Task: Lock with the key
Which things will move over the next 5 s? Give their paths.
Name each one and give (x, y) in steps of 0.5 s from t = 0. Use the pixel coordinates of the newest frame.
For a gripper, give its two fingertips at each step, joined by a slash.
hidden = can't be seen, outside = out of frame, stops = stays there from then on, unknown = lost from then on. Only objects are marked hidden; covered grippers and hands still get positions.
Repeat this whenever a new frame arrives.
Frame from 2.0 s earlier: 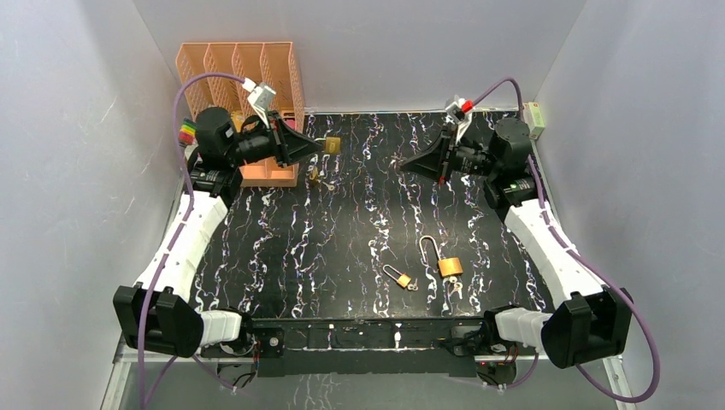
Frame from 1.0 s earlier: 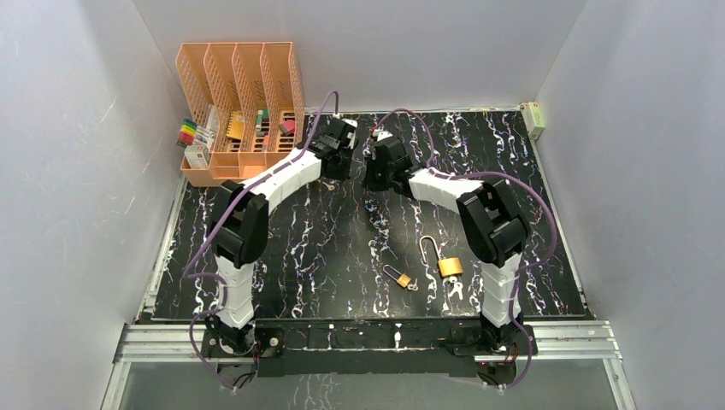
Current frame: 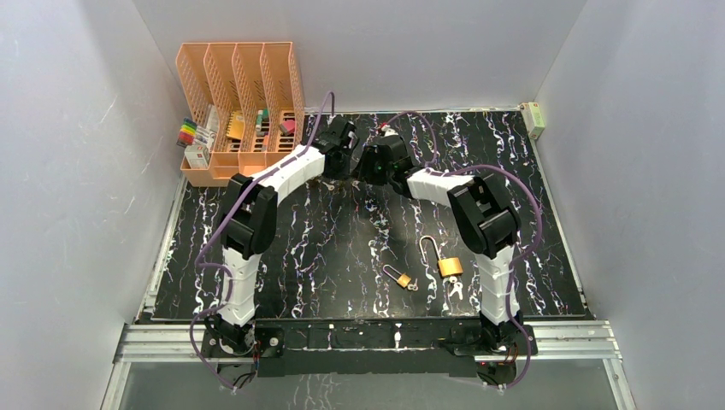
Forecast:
small brass padlock with long shackle: (398, 276) (398, 276) (398, 276) (398, 276) hidden hidden (372, 253) (362, 226) (359, 216) (360, 210) (363, 199)
robot's left gripper: (336, 178)/(343, 178) (323, 168)/(347, 170) (310, 156)/(342, 163) (314, 160)/(344, 173) (315, 164)/(343, 179) (317, 161)/(344, 178) (352, 189)/(350, 210) (353, 195)/(349, 211) (352, 199)/(349, 213) (351, 206)/(351, 207) (354, 193)/(354, 194)
robot's right gripper: (352, 175)/(361, 177) (368, 179)/(390, 181) (385, 268)/(410, 251) (391, 289)/(413, 273) (391, 290)/(410, 277) (396, 281)/(397, 280) (372, 254)/(375, 251) (365, 226)/(368, 222) (363, 218)/(365, 213) (365, 216)/(367, 212) (362, 201)/(374, 182)

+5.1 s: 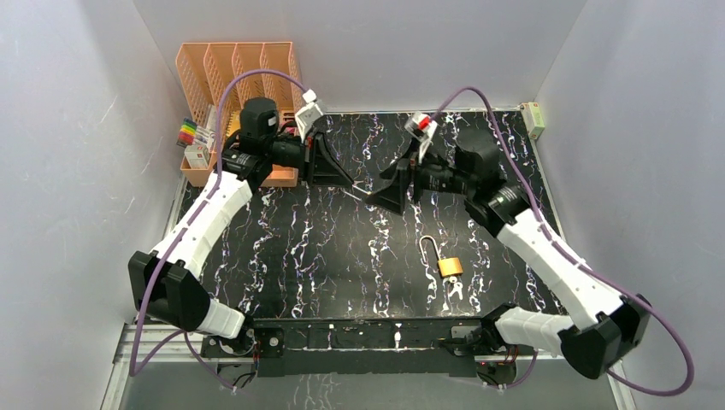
small brass padlock with long shackle: (364, 196) (360, 185) (358, 181) (360, 175) (370, 166) (364, 161) (346, 159) (341, 145) (332, 140) stops
robot's left gripper: (353, 183)/(353, 184) (349, 171)/(348, 173) (348, 169)/(347, 170) (346, 149)/(334, 173) (284, 109)/(306, 130) (313, 165)/(309, 186) (302, 122)/(298, 150) (309, 105)/(315, 117) (324, 141)/(314, 173) (326, 132)/(319, 159) (326, 132)/(322, 149)
robot's right gripper: (365, 198)/(377, 176) (371, 194)/(378, 171) (361, 186)/(364, 176) (359, 177)/(359, 177) (379, 171)/(379, 171) (372, 166)/(372, 166) (354, 162)/(354, 162) (349, 144)/(349, 144) (341, 143)/(341, 143) stops

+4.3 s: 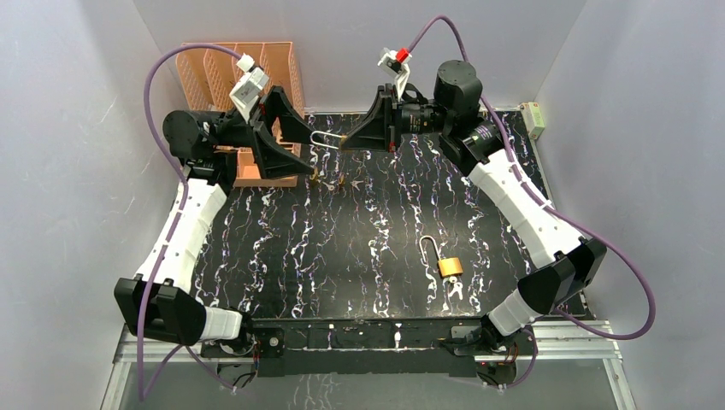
small brass padlock with long shackle: (330, 140) (330, 141) (331, 142) (332, 143) (334, 140) (341, 138) (352, 141) stops
robot's left gripper: (324, 141)/(315, 168) (326, 129)/(322, 147) (323, 141)/(323, 142) (325, 141)/(324, 142) (329, 139)/(329, 140) (337, 134)/(337, 135) (349, 138)/(349, 140) stops
robot's right gripper: (341, 142)/(341, 142) (343, 143)/(343, 143) (342, 146)/(342, 146) (341, 145)/(341, 145) (341, 144)/(341, 144) (343, 144)/(343, 144) (363, 144)/(363, 144) (365, 146)/(365, 146) (366, 146)/(366, 146) (365, 146)/(365, 146) (360, 143)/(360, 143)

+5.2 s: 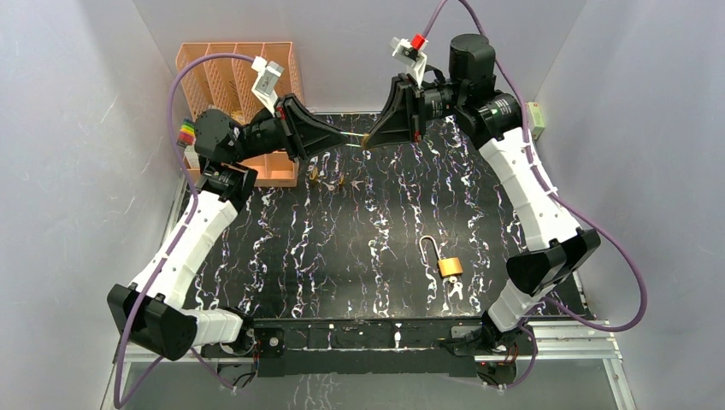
small brass padlock with long shackle: (356, 140) (358, 146) (361, 151) (364, 153) (365, 154) (364, 155) (364, 155) (364, 153) (367, 154) (370, 156) (374, 157)
robot's left gripper: (353, 139)/(353, 140) (368, 131)/(368, 133) (379, 153)/(382, 175) (351, 158)/(352, 186) (341, 152)/(341, 171) (345, 148)/(343, 162) (353, 152)/(352, 159) (355, 152)/(355, 153) (354, 151)/(355, 152) (361, 145)/(361, 146) (369, 147)/(370, 149)
robot's right gripper: (360, 142)/(360, 142) (366, 137)/(366, 137) (377, 151)/(377, 151) (375, 153)/(375, 153) (377, 156)/(377, 156) (376, 155)/(376, 155) (373, 155)/(373, 155) (373, 155)/(373, 155) (369, 151)/(369, 151) (364, 150)/(364, 150) (369, 160)/(366, 148)

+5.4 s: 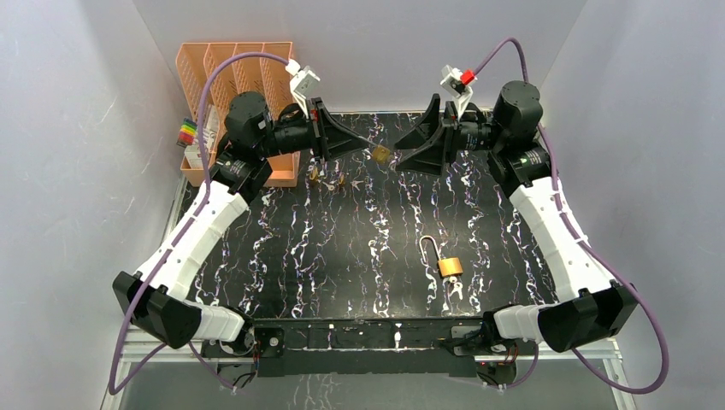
small brass padlock with long shackle: (376, 151) (377, 148) (378, 148) (376, 145) (363, 141) (351, 157) hidden hidden hidden (367, 186) (367, 186)
small silver key: (392, 162) (393, 160) (393, 160) (393, 158) (412, 161) (417, 158) (409, 164) (394, 171) (389, 176) hidden (379, 182)
robot's left gripper: (368, 141)/(369, 142) (368, 138)/(369, 139) (370, 138)/(370, 139) (368, 136)/(369, 137) (356, 132)/(357, 133) (341, 149)/(343, 149) (358, 167)/(360, 167) (372, 163)/(374, 163) (368, 172)/(370, 172) stops
robot's right gripper: (395, 164)/(393, 145) (393, 166)/(393, 149) (389, 161)/(389, 152) (389, 158)/(389, 158) (412, 162)/(412, 162) (417, 159)/(417, 159) (411, 165)/(411, 165) (396, 173)/(396, 173) (386, 177)/(386, 177) (381, 181)/(383, 181) (383, 181)/(400, 181)

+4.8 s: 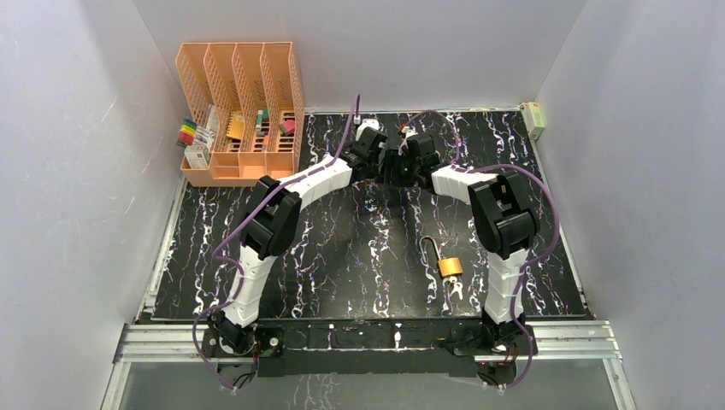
large brass padlock: (444, 261) (444, 261) (444, 261) (444, 261) (444, 261) (440, 261) (420, 262) (379, 239) (377, 221) (375, 210) (373, 207)
bunch of silver keys: (455, 288) (455, 288) (455, 288) (455, 288) (455, 288) (452, 288) (438, 287) (400, 262) (400, 242) (396, 238) (392, 232)
robot's left gripper: (366, 171)/(368, 171) (365, 175)/(367, 175) (361, 177)/(370, 178) (354, 173)/(377, 174) (343, 156)/(374, 158) (341, 164)/(372, 166) (338, 162)/(369, 164) (360, 193)/(373, 202) (352, 196)/(351, 213) (352, 189)/(355, 205) (356, 181)/(354, 196)
robot's right gripper: (376, 180)/(390, 181) (401, 180)/(425, 179) (425, 236)/(454, 238) (429, 251)/(459, 254) (434, 263)/(465, 270) (435, 266)/(464, 273) (433, 266)/(450, 269) (385, 250)/(397, 247) (385, 234)/(392, 233) (383, 221)/(386, 219) (381, 219)/(384, 218)

